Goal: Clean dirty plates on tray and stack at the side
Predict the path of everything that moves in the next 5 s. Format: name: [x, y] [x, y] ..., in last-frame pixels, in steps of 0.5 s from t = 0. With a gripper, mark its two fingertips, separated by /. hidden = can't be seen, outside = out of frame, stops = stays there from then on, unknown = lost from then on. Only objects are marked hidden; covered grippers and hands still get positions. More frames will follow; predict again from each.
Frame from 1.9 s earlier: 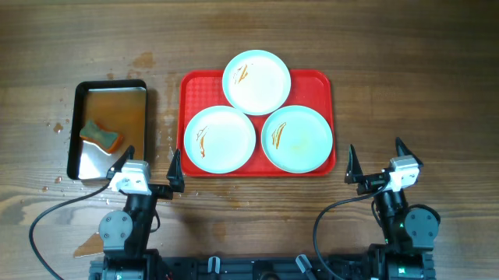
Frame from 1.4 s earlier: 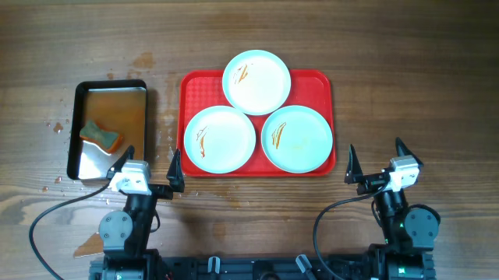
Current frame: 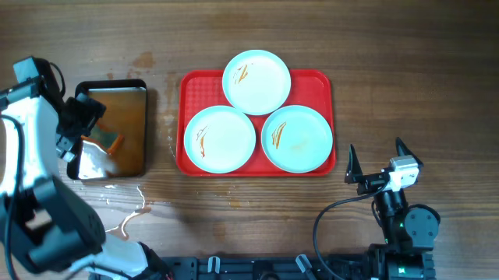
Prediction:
orange and green sponge: [102, 138] [94, 130] [86, 122] [90, 128] [104, 144] [104, 142] [93, 112] [80, 86] [84, 96] [96, 108] [99, 105]
robot's left gripper: [78, 151]/[100, 118] [97, 143]/[107, 126] [98, 132]/[98, 132] [104, 135]/[104, 134] [104, 151]/[117, 131] [101, 154]/[117, 127] [111, 139]/[111, 139] [110, 117]/[110, 117] [115, 113]/[115, 113] [106, 123]/[106, 123] [102, 97]/[102, 97]

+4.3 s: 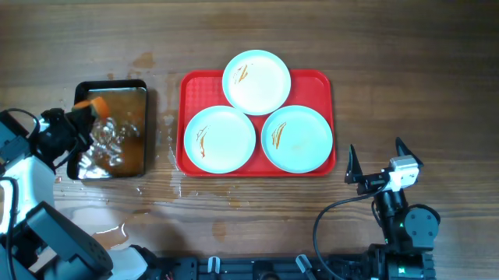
orange and green sponge: [92, 108] [101, 109] [95, 99] [88, 91] [82, 82] [174, 101] [220, 124] [226, 134] stops
robot's left gripper: [98, 107]/[98, 107] [104, 106]/[104, 106] [104, 101]/[104, 100] [91, 95]/[91, 95] [87, 85]/[87, 85] [123, 62]/[123, 62] [235, 131]/[235, 131] [206, 121]/[232, 116] [192, 133]/[230, 125] [157, 144]/[186, 119] [146, 156]/[175, 129]
robot's right gripper: [352, 145]/[395, 139] [352, 145]/[395, 139] [352, 145]/[395, 139] [352, 145]/[395, 139] [352, 145]/[395, 139] [352, 145]/[395, 138] [352, 145]/[396, 139] [352, 145]/[396, 139] [346, 161]/[373, 134] [298, 59]/[332, 61] [240, 114]/[258, 110]

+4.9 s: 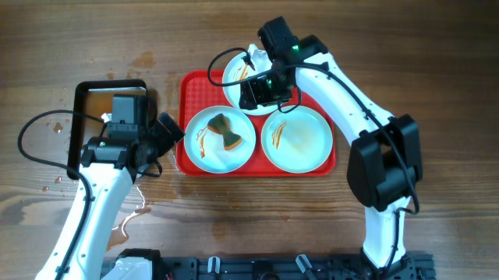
orange and green sponge: [224, 131] [224, 131] [223, 131] [222, 131] [221, 130] [218, 127] [199, 137] [205, 145] [163, 138] [111, 136] [105, 144]
light blue plate: [220, 139] [220, 139] [219, 138] [217, 135] [217, 134] [217, 133] [215, 135] [214, 136] [213, 138] [216, 133] [218, 109]
robot's left gripper: [147, 156]/[175, 129] [146, 156]/[175, 129] [193, 148]/[218, 131] [213, 128]/[231, 119] [218, 127]/[226, 123] [211, 124]/[211, 124] [192, 134]/[192, 134] [210, 141]/[210, 141] [180, 137]/[180, 137] [98, 134]/[98, 133] [95, 138]/[95, 138]
robot's right gripper: [241, 106]/[259, 103] [244, 129]/[255, 126] [248, 126]/[248, 126] [247, 125]/[247, 125] [247, 125]/[247, 125] [247, 125]/[247, 125] [245, 127]/[245, 126] [245, 127]/[245, 127] [244, 128]/[244, 128] [246, 129]/[246, 129] [228, 73]/[228, 73]

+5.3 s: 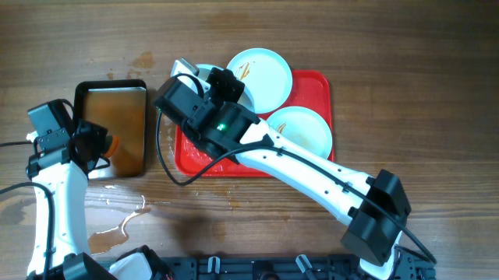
orange and green sponge: [106, 144] [139, 135] [197, 132] [193, 135] [176, 125] [188, 141] [130, 132] [121, 148] stops
light blue plate: [217, 97] [222, 117] [223, 131] [220, 134] [221, 138] [221, 136] [226, 126] [219, 114] [218, 114] [218, 114] [225, 110]
robot's left gripper: [96, 139]/[96, 139] [141, 126]/[141, 126] [200, 128]/[200, 128] [188, 132]/[188, 132] [183, 111]/[183, 111] [187, 135]/[187, 135] [115, 121]/[115, 121] [113, 142]/[113, 142] stops
robot's right gripper: [228, 71]/[228, 71] [268, 99]/[268, 99] [253, 122]/[254, 122] [252, 128]/[252, 128] [255, 128]/[255, 128] [253, 128]/[253, 128] [256, 91]/[256, 91] [240, 96]/[256, 86] [239, 108]/[255, 103] [238, 106]/[252, 100] [246, 98]/[247, 97]

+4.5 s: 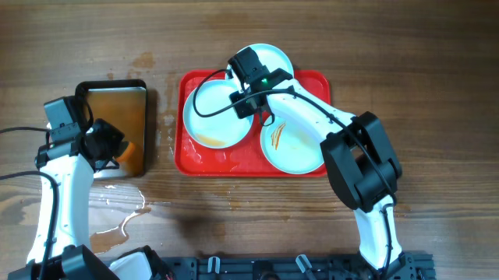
light blue plate: [218, 114] [226, 110] [223, 104] [221, 99] [280, 79] [354, 77] [372, 90] stops
light blue plate: [260, 76] [265, 76] [267, 76] [267, 76] [267, 76] [267, 76] [267, 76] [267, 76] [267, 76] [241, 98] [219, 115]
robot's right gripper: [240, 105]/[250, 101] [247, 96]/[247, 96] [249, 74]/[249, 74] [222, 73]/[223, 73] [294, 63]/[295, 63] [414, 104]/[415, 104] [309, 80]/[338, 82] [281, 75]/[309, 70] [281, 91]/[296, 90] [248, 122]/[257, 120] [236, 91]/[259, 84]

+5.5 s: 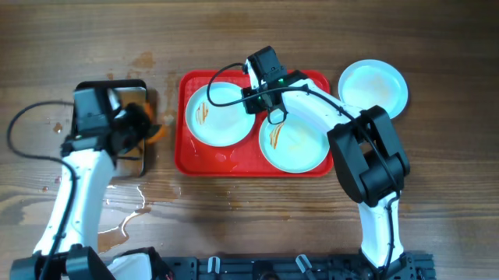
orange and green sponge: [151, 124] [199, 116] [211, 122] [196, 116] [212, 128] [208, 131] [200, 132] [139, 118] [115, 131] [109, 134] [111, 135]
light blue plate: [220, 114] [219, 122] [219, 124] [218, 126] [218, 126] [217, 128] [216, 129] [218, 122] [214, 99] [202, 74] [226, 84]
robot's left gripper: [149, 119]/[149, 119] [202, 103]/[202, 103] [209, 118]/[209, 117] [202, 101]/[202, 101] [204, 125]/[204, 125] [194, 115]/[194, 115] [191, 131]/[191, 131] [144, 104]/[145, 104] [103, 129]/[103, 129] [105, 131]/[105, 131] [106, 132]/[106, 132]
robot's right gripper: [249, 103]/[252, 102] [247, 111]/[247, 110] [246, 111]/[247, 111] [245, 112]/[245, 112] [245, 112]/[245, 112] [243, 114]/[243, 114] [243, 114]/[244, 114] [245, 116]/[245, 116] [239, 69]/[239, 68] [204, 53]/[204, 53] [268, 65]/[268, 65]

